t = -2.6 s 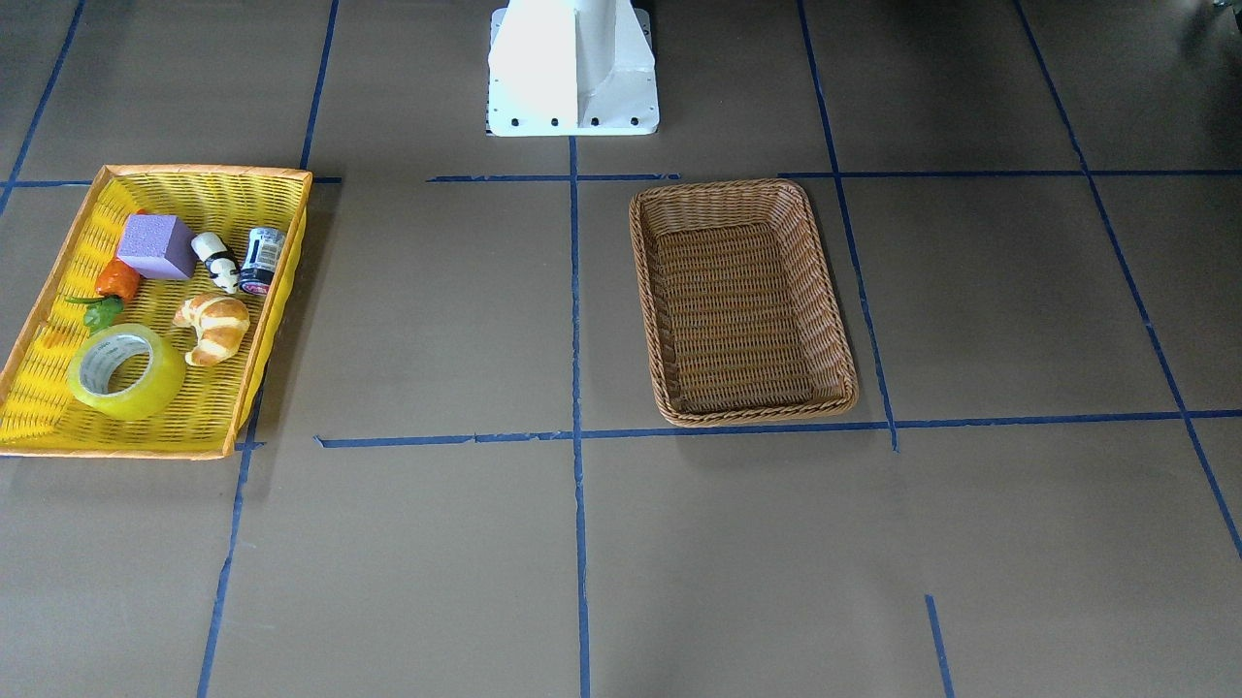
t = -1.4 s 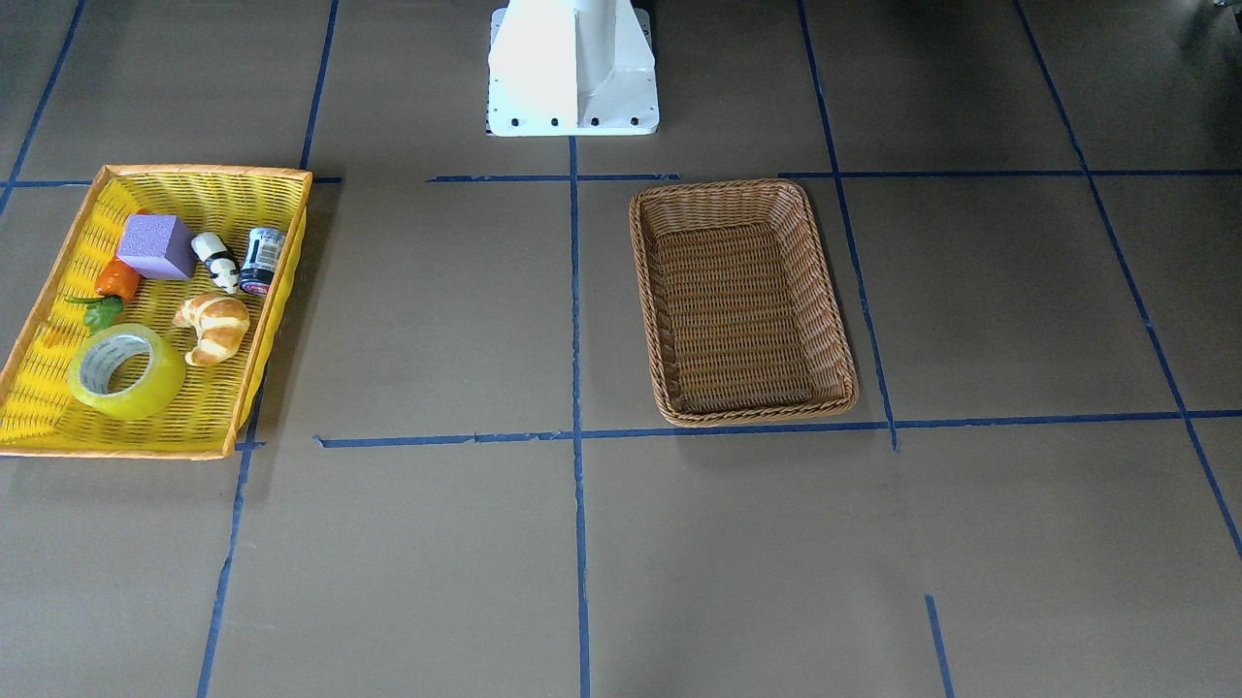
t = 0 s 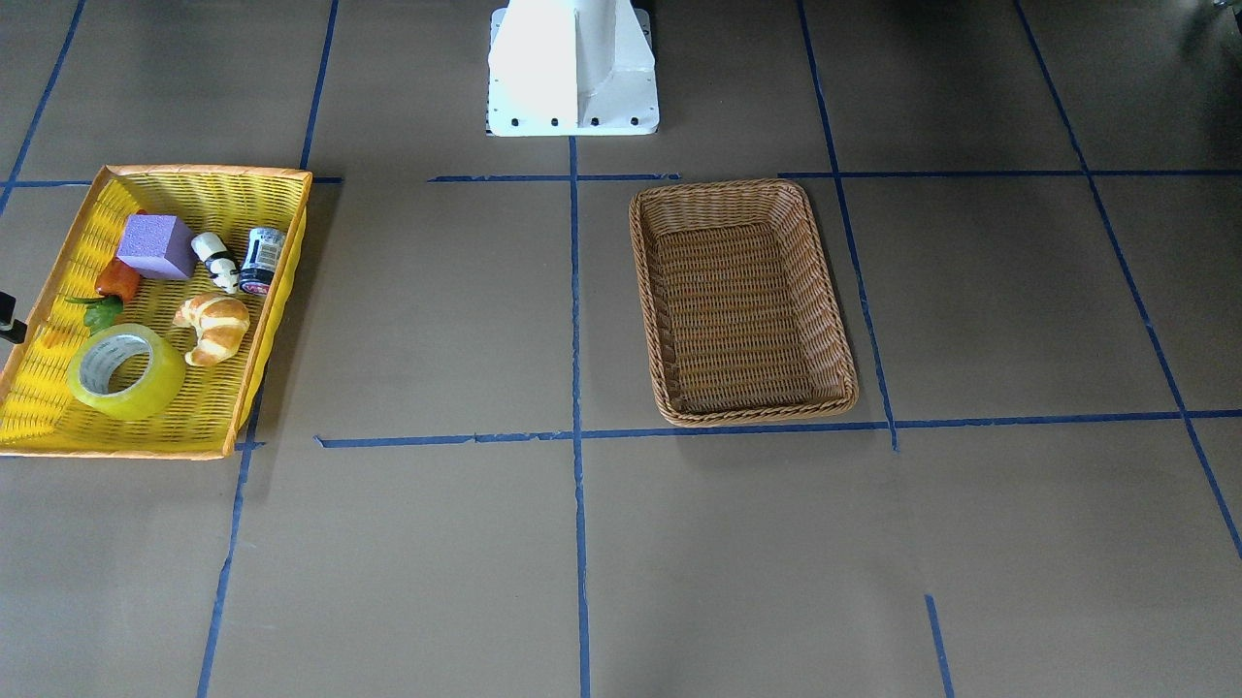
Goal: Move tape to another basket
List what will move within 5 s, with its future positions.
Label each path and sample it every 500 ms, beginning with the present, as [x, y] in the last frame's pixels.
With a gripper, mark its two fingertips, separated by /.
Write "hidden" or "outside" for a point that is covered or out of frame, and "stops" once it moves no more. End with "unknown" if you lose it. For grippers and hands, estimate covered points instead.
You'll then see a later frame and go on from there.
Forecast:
yellow tape roll: [126, 370] [126, 370] [126, 370] [126, 370] [125, 369] [124, 369] [148, 341] [176, 309] [282, 252] [406, 188] [490, 119]
robot's left gripper: outside outside outside outside outside outside outside outside [1107, 252]/[1038, 228] [917, 210]/[864, 180] [810, 157]/[774, 115]
robot's right gripper: [1, 351]/outside [62, 373]/outside [101, 380]/[22, 387] [104, 377]/[28, 383] [105, 380]/[44, 384] [85, 385]/[70, 387] [64, 382]/[48, 384] [133, 344]/[117, 349] [270, 274]/[256, 281] [406, 220]/[395, 228] [509, 137]/[502, 148]

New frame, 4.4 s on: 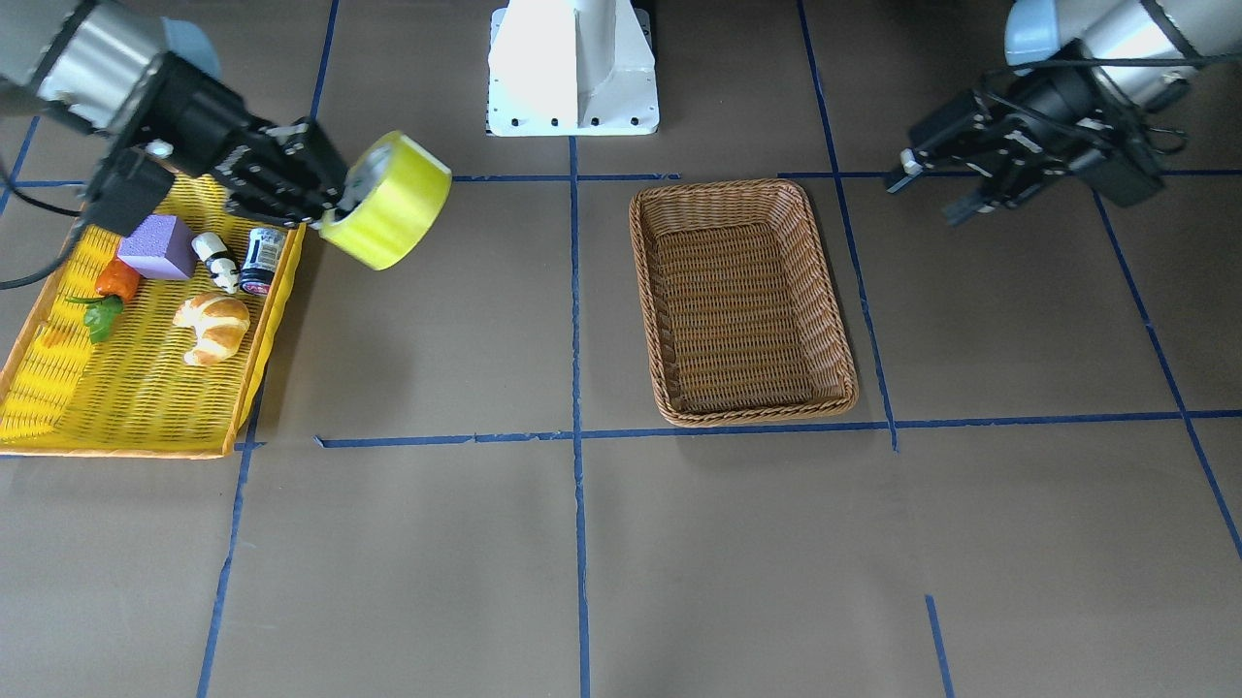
yellow tape roll: [384, 200] [486, 127] [519, 71] [550, 22] [572, 13] [593, 3] [613, 2] [618, 1] [619, 0] [657, 11] [695, 21]
robot's left gripper: [937, 218]/[883, 189] [825, 165]/[785, 125] [727, 94]/[720, 37] [660, 9]/outside outside outside outside outside outside outside outside
robot's right gripper: [384, 229]/[372, 237] [501, 148]/[493, 160] [530, 76]/[526, 91] [555, 36]/[551, 51] [579, 7]/[575, 22] [597, 7]/[593, 22] [615, 9]/[610, 24] [623, 6]/[619, 23] outside/[608, 37] outside/[599, 43] [587, 16]/[561, 92]

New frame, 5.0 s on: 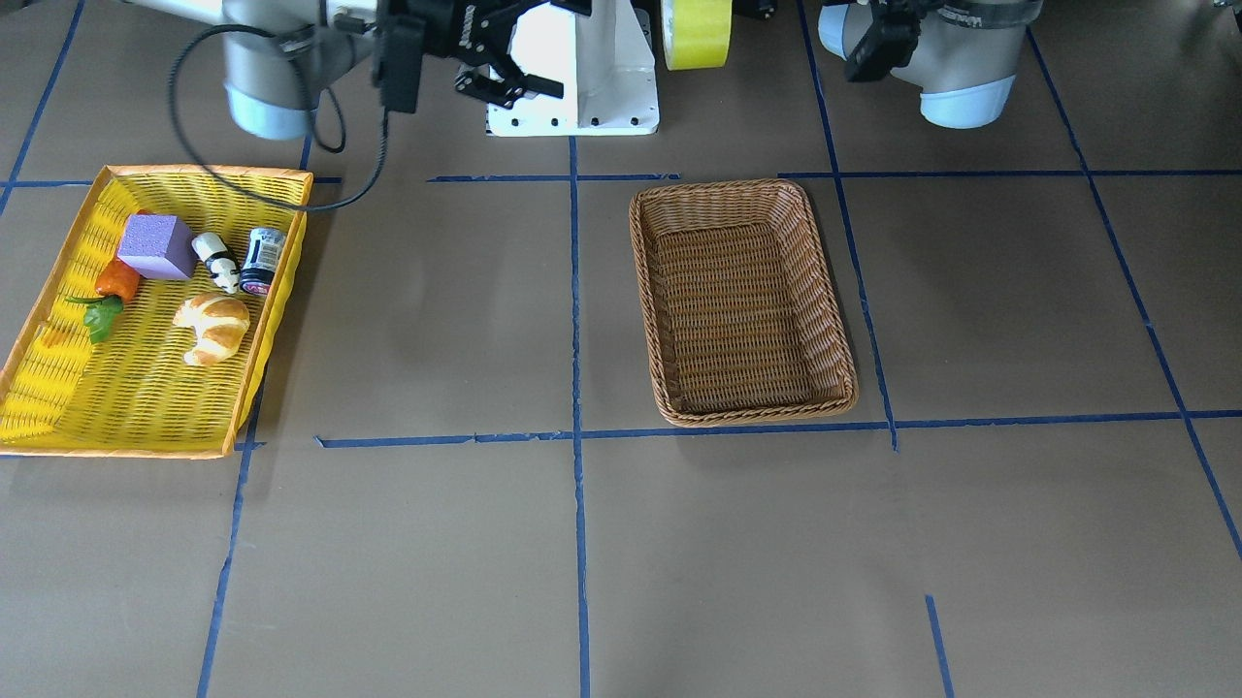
yellow tape roll: [695, 21] [703, 89] [719, 160] [735, 230] [745, 293] [741, 301] stops
robot's left gripper: outside [667, 81]/[667, 81] [681, 178]/[681, 178] [694, 249]/[694, 249] [704, 297]/[703, 297] [742, 299]/[705, 295] [857, 287]/[782, 276] [1066, 293]/[987, 274] outside/[1166, 258] outside/[1236, 251] outside
robot's right gripper: [587, 16]/[561, 92] [470, 136]/[420, 200] [333, 269]/[266, 305] [185, 357]/[96, 381] [75, 360]/outside outside outside outside outside outside outside

